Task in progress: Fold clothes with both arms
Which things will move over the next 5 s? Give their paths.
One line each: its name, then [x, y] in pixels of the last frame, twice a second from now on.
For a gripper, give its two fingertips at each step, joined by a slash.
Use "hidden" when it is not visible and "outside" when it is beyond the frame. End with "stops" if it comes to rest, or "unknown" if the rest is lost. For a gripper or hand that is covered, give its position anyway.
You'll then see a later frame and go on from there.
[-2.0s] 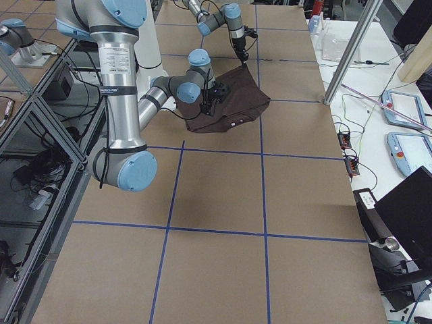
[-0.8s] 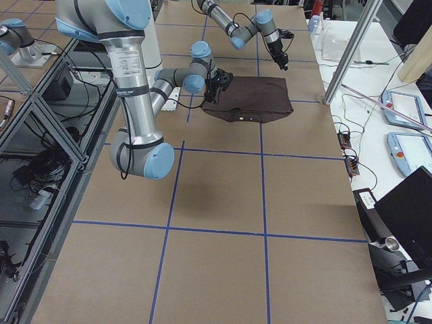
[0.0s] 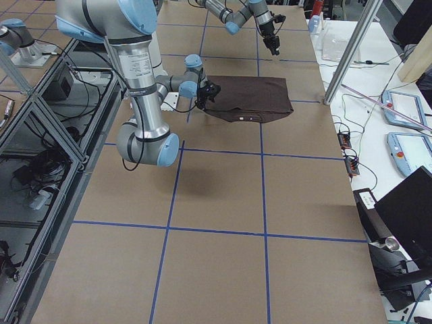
robot's left gripper: [274, 56]/[277, 56] [274, 56]/[277, 56] [274, 56]/[277, 56] [274, 56]/[277, 56] [274, 56]/[277, 56] [273, 55]/[276, 55] [259, 55]/[263, 54] [224, 67]/[229, 67] [200, 76]/[204, 78] [197, 78]/[201, 81] [198, 79]/[202, 81]
robot's right gripper: [213, 102]/[205, 111] [211, 105]/[204, 112] [210, 107]/[204, 113] [209, 108]/[204, 113] [207, 110]/[205, 112] [206, 106]/[206, 106] [204, 107]/[204, 107] [198, 109]/[198, 109] stops

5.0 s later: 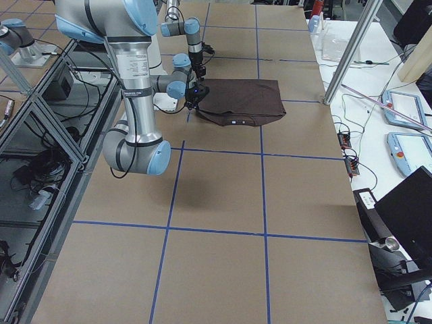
robot's left gripper: [198, 79]/[202, 81] [199, 79]/[202, 82] [200, 80]/[200, 80] [197, 72]/[197, 72] [209, 61]/[209, 61] [231, 59]/[231, 59] [241, 60]/[241, 60] [247, 64]/[247, 64] [262, 70]/[263, 70] [272, 63]/[277, 64] [268, 49]/[272, 52]
robot's right gripper: [197, 110]/[197, 110] [197, 110]/[197, 110] [197, 110]/[197, 110] [190, 107]/[190, 107] [205, 97]/[204, 97] [229, 93]/[229, 93] [237, 94]/[237, 94] [243, 96]/[243, 96] [267, 107]/[266, 108] [295, 108]/[290, 119] [302, 121]/[299, 136]

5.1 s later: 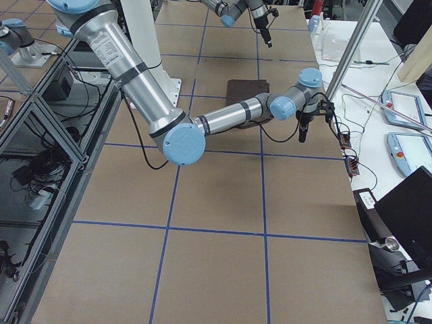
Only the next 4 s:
robot's left gripper: [267, 44]/[269, 47] [269, 9]/[265, 15] outside outside outside outside outside stops
robot's right gripper: [304, 127]/[302, 143] [319, 165]/[323, 186] [302, 185]/[308, 211] [268, 188]/[273, 211] [254, 191]/[258, 213] [247, 192]/[252, 214] [246, 190]/[251, 211] [246, 189]/[251, 211] [246, 186]/[251, 207]

